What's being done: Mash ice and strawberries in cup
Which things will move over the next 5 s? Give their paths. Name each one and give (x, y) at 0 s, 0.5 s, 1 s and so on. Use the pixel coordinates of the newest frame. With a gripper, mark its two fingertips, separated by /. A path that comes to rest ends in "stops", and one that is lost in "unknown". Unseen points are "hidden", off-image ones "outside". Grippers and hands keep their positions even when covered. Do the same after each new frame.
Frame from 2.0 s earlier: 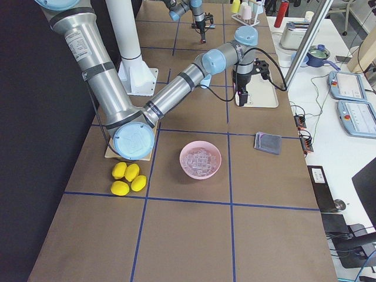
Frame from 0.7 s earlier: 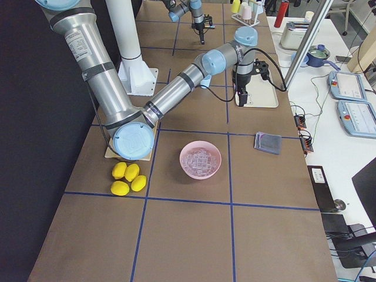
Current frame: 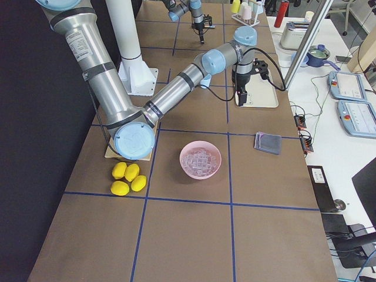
robot's left gripper: (202, 39)/(202, 44) (201, 40)/(201, 42) (202, 39)/(202, 41) (203, 44)/(204, 46) (194, 63)/(196, 65) (199, 73)/(200, 75) (207, 72)/(209, 74) (208, 74)/(209, 76) (207, 74)/(208, 76) (206, 74)/(208, 76) (204, 73)/(206, 76)
robot's right gripper: (237, 91)/(241, 105) (236, 90)/(239, 104) (235, 94)/(238, 108) (233, 115)/(238, 131) (224, 138)/(230, 156) (221, 142)/(227, 161) stops

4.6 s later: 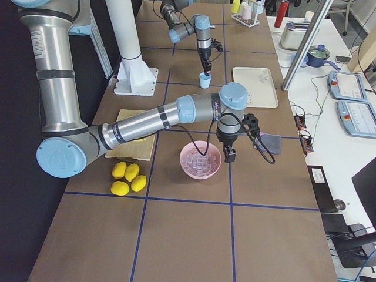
robot's left gripper: (206, 74)/(207, 76) (203, 73)/(206, 76) (202, 70)/(206, 75) (207, 60)/(211, 65) (213, 35)/(215, 41) (213, 13)/(212, 19) (209, 5)/(207, 11) (211, 11)/(210, 16) (212, 15)/(213, 20) (211, 21)/(212, 26) (210, 23)/(211, 28)

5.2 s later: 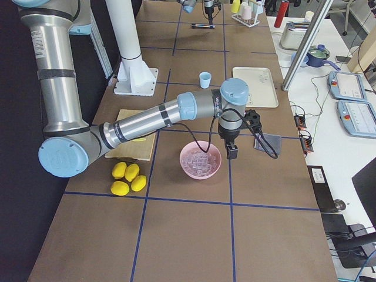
metal muddler with black tip: (203, 26) (203, 26) (203, 26) (202, 27) (206, 22) (215, 25) (225, 29) (225, 35) (222, 36) (217, 37) (214, 41)
robot's left gripper: (210, 23)/(211, 28) (209, 24)/(209, 30) (209, 26)/(209, 30) (208, 28)/(208, 30) (212, 24)/(212, 26) (223, 20)/(223, 21) (235, 26)/(235, 27) (235, 30)/(234, 31) (230, 33)/(229, 33) (224, 28)/(223, 29) (219, 29)/(217, 30)

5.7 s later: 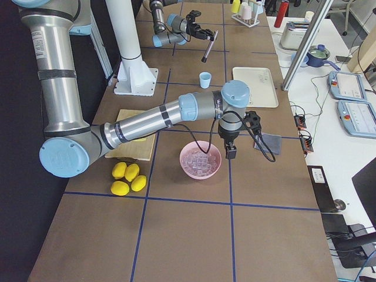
metal muddler with black tip: (210, 46) (211, 52) (213, 57) (213, 60) (212, 63) (212, 65) (211, 66) (211, 67) (211, 66) (211, 57) (210, 46)
robot's left gripper: (216, 38)/(214, 39) (218, 44)/(216, 45) (219, 49)/(217, 50) (220, 52)/(218, 53) (219, 54)/(217, 55) (218, 56)/(216, 58) (217, 58)/(215, 59) (217, 58)/(215, 60) (218, 58)/(216, 59) (219, 54)/(217, 55) (217, 40)/(214, 41)

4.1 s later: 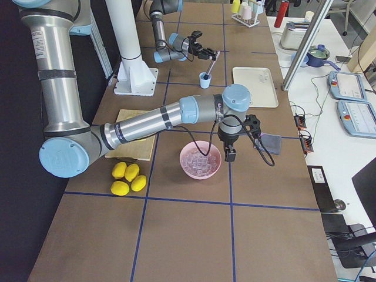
metal muddler with black tip: (211, 66) (210, 55) (209, 45) (213, 39) (217, 34) (219, 31) (214, 31) (209, 31) (207, 29) (206, 27) (206, 24)
robot's left gripper: (218, 58)/(216, 59) (219, 53)/(217, 54) (216, 38)/(214, 39) (215, 20)/(213, 21) (224, 21)/(222, 21) (229, 27)/(228, 27) (222, 31)/(223, 32) (216, 32)/(216, 34) (213, 28)/(213, 30) (212, 25)/(212, 27) (212, 24)/(212, 26)

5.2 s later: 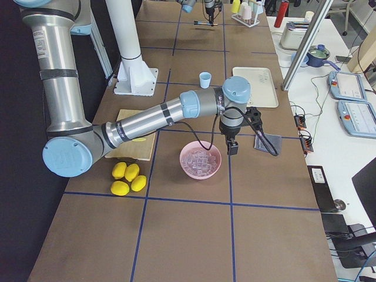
robot's left gripper: (212, 24)/(212, 26) (212, 24)/(211, 26) (212, 21)/(211, 27) (215, 13)/(213, 20) (215, 3)/(213, 8) outside/(211, 3) outside stops
robot's right gripper: (224, 135)/(230, 153) (224, 135)/(230, 153) (225, 134)/(230, 152) (225, 134)/(231, 152) (224, 134)/(230, 152) (223, 138)/(228, 156) (220, 152)/(222, 173) (215, 175)/(218, 197) (216, 180)/(217, 202) stops

